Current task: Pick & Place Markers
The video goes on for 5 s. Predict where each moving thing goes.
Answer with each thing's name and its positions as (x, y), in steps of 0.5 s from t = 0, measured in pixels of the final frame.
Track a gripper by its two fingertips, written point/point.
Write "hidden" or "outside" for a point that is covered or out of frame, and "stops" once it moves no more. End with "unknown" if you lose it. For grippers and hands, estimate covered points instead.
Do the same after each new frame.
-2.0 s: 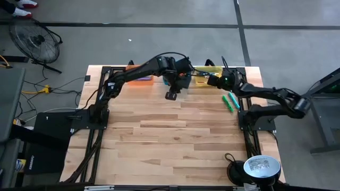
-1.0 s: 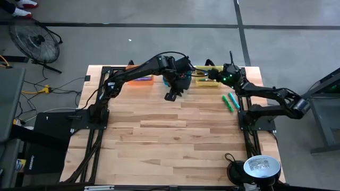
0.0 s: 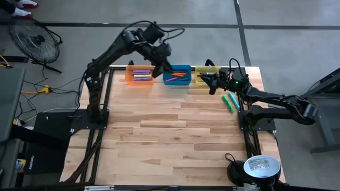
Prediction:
robot's left gripper: (172, 69)/(172, 72) (182, 80)/(182, 84) (173, 82)/(173, 85) (157, 77)/(158, 79) (151, 67)/(152, 69) (149, 68)/(150, 70) (150, 72)/(150, 74) (149, 74)/(149, 76) stops
robot's right gripper: (200, 77)/(201, 75) (199, 80)/(200, 78) (199, 81)/(199, 79) (201, 71)/(203, 68) (216, 75)/(219, 74) (220, 92)/(223, 91) (224, 104)/(229, 101) (224, 105)/(230, 102) (226, 101)/(232, 99) (230, 98)/(237, 95) (229, 97)/(236, 95)

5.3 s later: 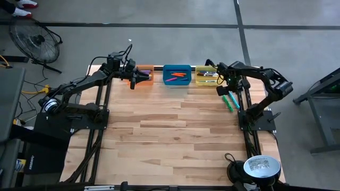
teal highlighter: (234, 101) (233, 101) (231, 101) (230, 101) (221, 94) (207, 80) (192, 70) (180, 66) (175, 67) (173, 68) (170, 70)
green highlighter: (228, 103) (227, 104) (225, 104) (220, 107) (216, 108) (211, 110) (209, 111) (209, 111) (210, 110) (212, 110) (214, 109)
robot's left gripper: (149, 75)/(149, 78) (149, 75)/(149, 78) (149, 77)/(149, 79) (149, 77)/(149, 79) (149, 77)/(149, 79) (148, 76)/(148, 78) (151, 73)/(150, 75) (157, 67)/(156, 70) (165, 63)/(165, 66) (169, 65)/(168, 67) (169, 66)/(168, 68)
robot's right gripper: (230, 96)/(236, 95) (232, 106)/(238, 105) (227, 106)/(231, 104) (227, 106)/(228, 105) (220, 97)/(221, 97) (207, 83)/(209, 83) (188, 75)/(189, 74) (178, 70)/(179, 69) (171, 73)/(171, 71) (169, 74)/(169, 73) (167, 75)/(167, 74)

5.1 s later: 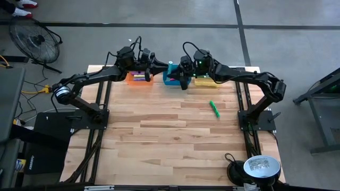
teal highlighter: (169, 70) (169, 70) (167, 69) (166, 70) (166, 71) (162, 71) (153, 71) (144, 72) (140, 71) (140, 73) (141, 75)
robot's left gripper: (169, 66)/(168, 69) (169, 68)/(168, 70) (169, 68)/(168, 71) (169, 71)/(169, 73) (170, 72)/(169, 73) (170, 71)/(170, 72) (158, 69)/(159, 70) (145, 72)/(146, 73) (142, 71)/(142, 73) (140, 68)/(141, 73) (146, 69)/(147, 73)
robot's right gripper: (167, 75)/(167, 74) (167, 75)/(167, 74) (164, 74)/(165, 72) (163, 75)/(164, 74) (163, 76)/(164, 75) (165, 74)/(167, 69) (169, 74)/(172, 70) (169, 74)/(172, 69) (170, 73)/(172, 69) (170, 74)/(173, 70) (173, 76)/(176, 71)

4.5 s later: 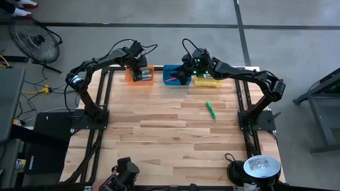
green highlighter: (211, 110) (211, 110) (211, 110) (211, 110) (211, 110) (211, 110) (211, 110) (211, 110) (212, 110) (212, 110) (204, 95)
robot's left gripper: (140, 68)/(141, 73) (146, 69)/(147, 73) (151, 73)/(151, 75) (154, 75)/(153, 77) (156, 78)/(156, 80) stops
robot's right gripper: (170, 74)/(173, 70) (173, 76)/(176, 71) (188, 83)/(193, 79) (204, 97)/(210, 93) (208, 109)/(214, 106) (209, 114)/(215, 111) (209, 116)/(216, 113) (211, 115)/(215, 113) (213, 116)/(214, 115) (212, 114)/(213, 114) (201, 99)/(202, 99)

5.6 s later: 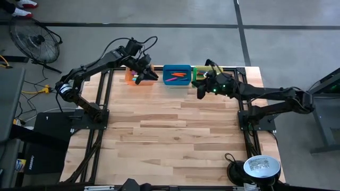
green highlighter: (194, 76) (186, 66) (176, 58) (170, 58) (169, 58) (169, 58) (168, 60) (168, 60) (163, 59) (150, 64) (141, 69)
robot's left gripper: (158, 78)/(157, 79) (161, 73)/(161, 74) (164, 64)/(164, 66) (166, 56)/(166, 60) (169, 57)/(169, 62) (172, 57)/(173, 62) (172, 59)/(173, 60) (172, 59)/(173, 60) (167, 55)/(167, 56) (153, 62)/(154, 64) (145, 70)/(145, 72)
robot's right gripper: (191, 82)/(192, 81) (186, 73)/(187, 72) (172, 64)/(173, 63) (171, 64)/(171, 63) (168, 64)/(169, 62) (168, 65)/(168, 63) (168, 66)/(168, 64) (168, 66)/(169, 64) (174, 63)/(177, 58) (183, 66)/(186, 61) (183, 66)/(187, 61)

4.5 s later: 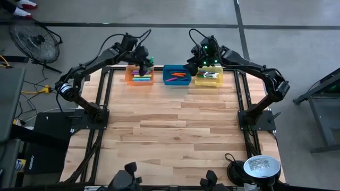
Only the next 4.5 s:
green highlighter: (150, 64) (141, 69) (138, 71) (139, 73) (140, 76) stops
robot's left gripper: (153, 62)/(154, 64) (145, 70)/(145, 72) (140, 71)/(141, 72) (139, 72)/(139, 74) (141, 71)/(142, 76) (147, 71)/(148, 73) (146, 75)/(146, 76) (142, 81)/(143, 81) (142, 93)/(142, 94) (130, 96)/(131, 97)
robot's right gripper: (183, 66)/(186, 61) (183, 66)/(187, 61) (183, 67)/(187, 62) (182, 68)/(186, 63) (182, 69)/(186, 64) (187, 73)/(190, 67) (201, 80)/(204, 75) (206, 87)/(209, 82) (202, 95)/(204, 89) (211, 93)/(212, 88)

